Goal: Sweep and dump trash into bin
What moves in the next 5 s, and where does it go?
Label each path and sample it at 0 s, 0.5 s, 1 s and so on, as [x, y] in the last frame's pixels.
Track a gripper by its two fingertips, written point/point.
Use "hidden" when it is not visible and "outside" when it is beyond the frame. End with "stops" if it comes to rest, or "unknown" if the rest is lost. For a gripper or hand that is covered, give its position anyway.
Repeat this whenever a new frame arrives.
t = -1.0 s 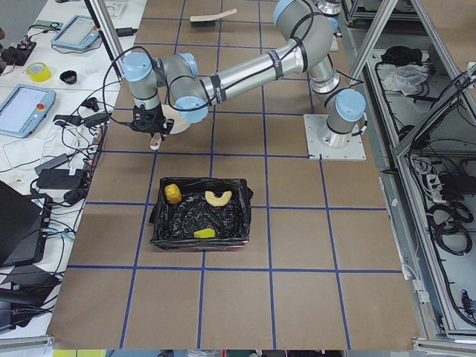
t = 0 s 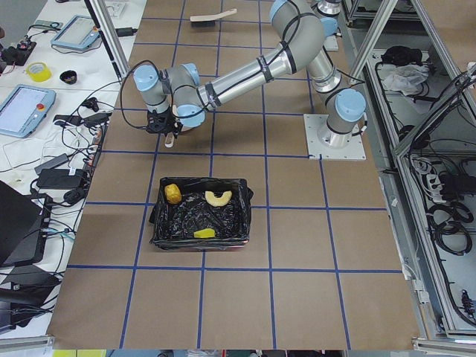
robot's left gripper: [176, 138]/[168, 138] [179, 137]/[172, 137] [182, 134]/[175, 134] [183, 136]/[176, 136] [183, 138]/[176, 138] [188, 136]/[170, 135] [182, 129]/[161, 126] [174, 117]/[151, 112] [173, 95]/[152, 84] [177, 71]/[164, 56] [191, 60]/[185, 46]

